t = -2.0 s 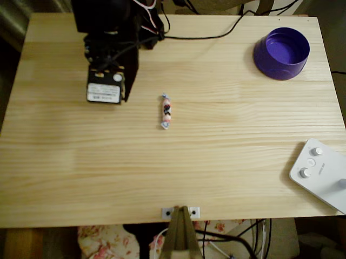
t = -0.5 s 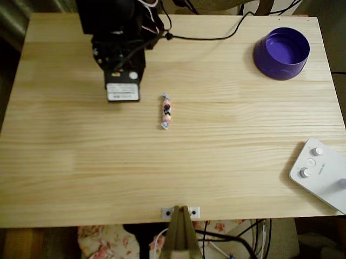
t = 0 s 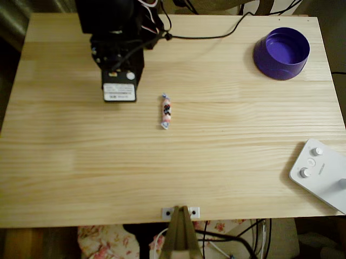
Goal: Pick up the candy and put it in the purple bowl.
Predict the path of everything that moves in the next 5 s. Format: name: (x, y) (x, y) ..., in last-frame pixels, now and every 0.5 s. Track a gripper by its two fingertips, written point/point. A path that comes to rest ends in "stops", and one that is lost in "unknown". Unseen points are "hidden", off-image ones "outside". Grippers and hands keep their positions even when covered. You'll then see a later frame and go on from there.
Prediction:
gripper: (132, 101)/(132, 101) (131, 101)/(131, 101) (137, 96)/(137, 96) (138, 93)/(138, 93) (159, 88)/(159, 88) (177, 93)/(177, 93) (178, 102)/(174, 102) (171, 98)/(154, 95) (179, 100)/(159, 98) (177, 106)/(156, 104) (172, 111)/(152, 109)

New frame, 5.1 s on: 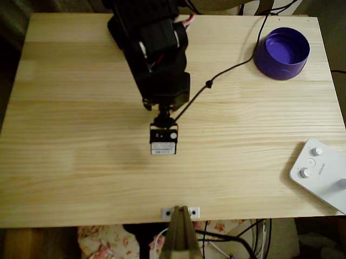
wrapped candy: (166, 111) (167, 111) (168, 110) (170, 95) (192, 59) hidden hidden (306, 3) (307, 12) (308, 25) (300, 34)
gripper: (172, 112)/(152, 109) (173, 113)/(166, 112) (172, 113)/(165, 112) (172, 102)/(163, 101) (191, 65)/(181, 68) (248, 12)/(239, 21) outside outside (326, 4)/(325, 12) (315, 22)/(314, 30) (308, 27)/(306, 38)

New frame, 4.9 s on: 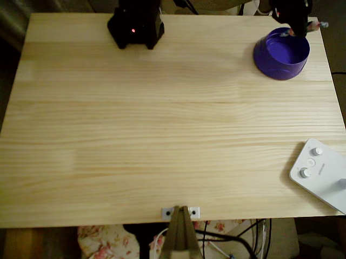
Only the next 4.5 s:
wrapped candy: (304, 29) (283, 52) stops
gripper: (310, 27)/(308, 35) (310, 24)/(305, 41) (309, 23)/(309, 23) (286, 49)/(286, 49) (201, 96)/(201, 96) (153, 107)/(153, 107) (138, 104)/(138, 104) (137, 102)/(137, 102) stops

